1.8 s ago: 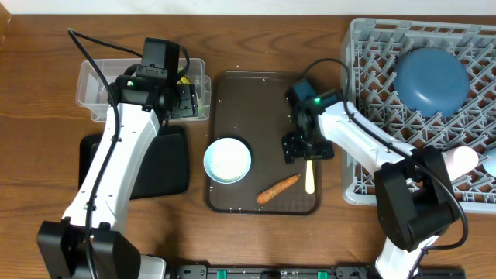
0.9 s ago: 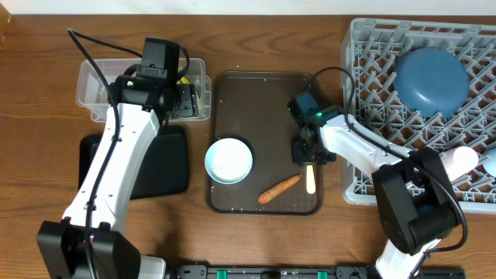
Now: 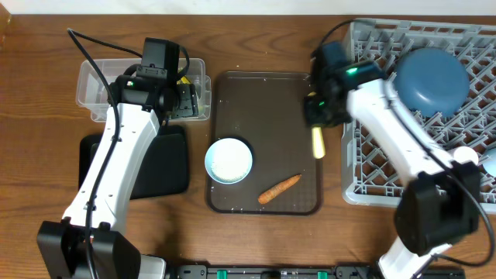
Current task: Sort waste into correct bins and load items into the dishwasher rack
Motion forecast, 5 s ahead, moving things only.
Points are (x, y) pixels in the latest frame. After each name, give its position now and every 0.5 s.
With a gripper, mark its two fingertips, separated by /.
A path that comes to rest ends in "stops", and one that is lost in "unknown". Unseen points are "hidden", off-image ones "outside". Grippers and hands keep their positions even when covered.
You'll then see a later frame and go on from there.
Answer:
yellow plastic spoon: (315, 125) (369, 129) (364, 139) (360, 147) stops
small light blue bowl: (229, 160) (229, 160) (229, 160) (229, 160) (229, 160) (229, 160) (229, 160) (226, 155) (195, 140) (163, 137) (153, 145)
white rice: (229, 161) (229, 161) (229, 161) (229, 161) (229, 161) (229, 161) (229, 161) (227, 156) (196, 141) (161, 139) (150, 157)
robot's left gripper: (159, 105)/(189, 102) (159, 105)/(189, 102) (159, 105)/(189, 102) (175, 106)/(205, 105) (225, 135)/(252, 141) (237, 150)/(263, 158) (241, 163)/(253, 167) (246, 165)/(247, 166) (226, 142)/(227, 142) (184, 126)/(184, 125) (154, 130)/(154, 129)
robot's right gripper: (315, 123)/(317, 122) (368, 125)/(370, 125) (360, 138)/(369, 138) (365, 112)/(381, 113) (367, 102)/(393, 104) stops

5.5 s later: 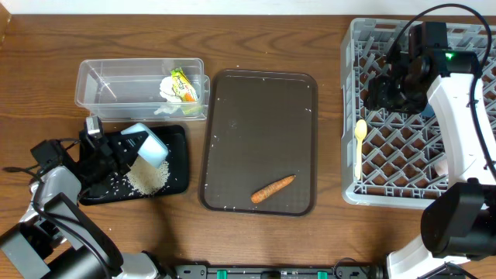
small light blue bowl: (147, 145) (148, 146) (159, 136) (199, 124) (246, 113) (251, 116) (247, 122) (252, 124) (264, 115) (302, 77) hidden
robot's left gripper: (146, 134)/(146, 133) (142, 129)/(142, 128) (149, 125)/(149, 125) (226, 113)/(226, 113) (275, 120)/(275, 120) (269, 117)/(275, 122) (230, 117)/(245, 122) (185, 123)/(202, 125) stops
robot's right gripper: (365, 104)/(390, 106) (365, 104)/(390, 106) (365, 104)/(390, 106) (365, 104)/(390, 106) (365, 104)/(390, 106) (365, 92)/(390, 94) (309, 70)/(336, 65) (262, 108)/(277, 102) (273, 119)/(273, 119) (357, 52)/(357, 52) outside

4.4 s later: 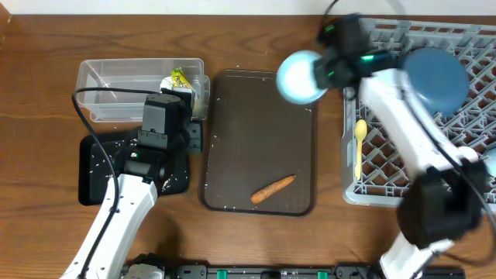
small light blue bowl: (302, 77) hidden hidden hidden hidden hidden hidden hidden (491, 87) stops
robot's left gripper: (183, 123)/(201, 125) (183, 123)/(201, 125) (183, 122)/(201, 124) (184, 117)/(202, 119) (184, 116)/(202, 117) (184, 116)/(202, 118) (184, 116)/(202, 118) (183, 118)/(202, 120) (224, 138)/(246, 156) (257, 177)/(272, 203) (261, 186)/(275, 212)
robot's right gripper: (328, 70)/(328, 70) (494, 32)/(494, 32) outside outside outside outside (492, 75)/outside (424, 76)/(460, 72) (359, 79)/(390, 73) stops

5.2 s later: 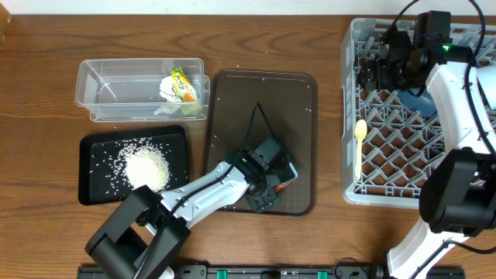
orange carrot: (273, 189) hidden hidden hidden hidden (121, 161) (120, 161) (119, 161) hidden hidden hidden
robot's left gripper: (260, 181)/(271, 204) (259, 185)/(262, 191) (238, 156)/(244, 160) (143, 143)/(150, 140) (118, 166)/(123, 160) (121, 173)/(129, 163) (102, 137)/(125, 120) (144, 146)/(176, 141) (130, 145)/(165, 141) (125, 161)/(167, 158) (125, 162)/(168, 159)
robot's right gripper: (358, 80)/(389, 77) (358, 81)/(389, 79) (358, 83)/(389, 80) (360, 84)/(392, 82) (360, 84)/(392, 82) (360, 86)/(392, 84) (355, 79)/(389, 76) (379, 80)/(417, 83) (394, 86)/(435, 90) (402, 120)/(449, 124) (390, 154)/(434, 160)

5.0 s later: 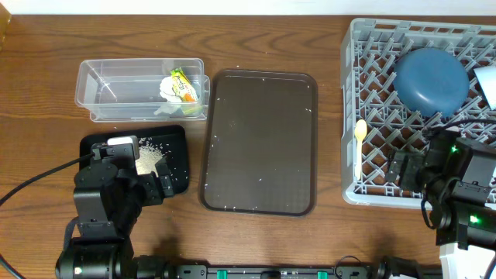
robot's left gripper: (125, 162)/(168, 159) (125, 162)/(168, 159) (125, 162)/(168, 159) (126, 162)/(169, 159) (126, 162)/(169, 159) (126, 162)/(169, 159) (126, 162)/(169, 159) (126, 162)/(169, 159) (127, 160)/(170, 158) (133, 154)/(173, 154) (133, 159)/(173, 157)
robot's right gripper: (389, 156)/(434, 161) (388, 160)/(432, 166) (374, 165)/(419, 163) (371, 157)/(420, 151) (364, 155)/(410, 149) (361, 161)/(405, 154) stops

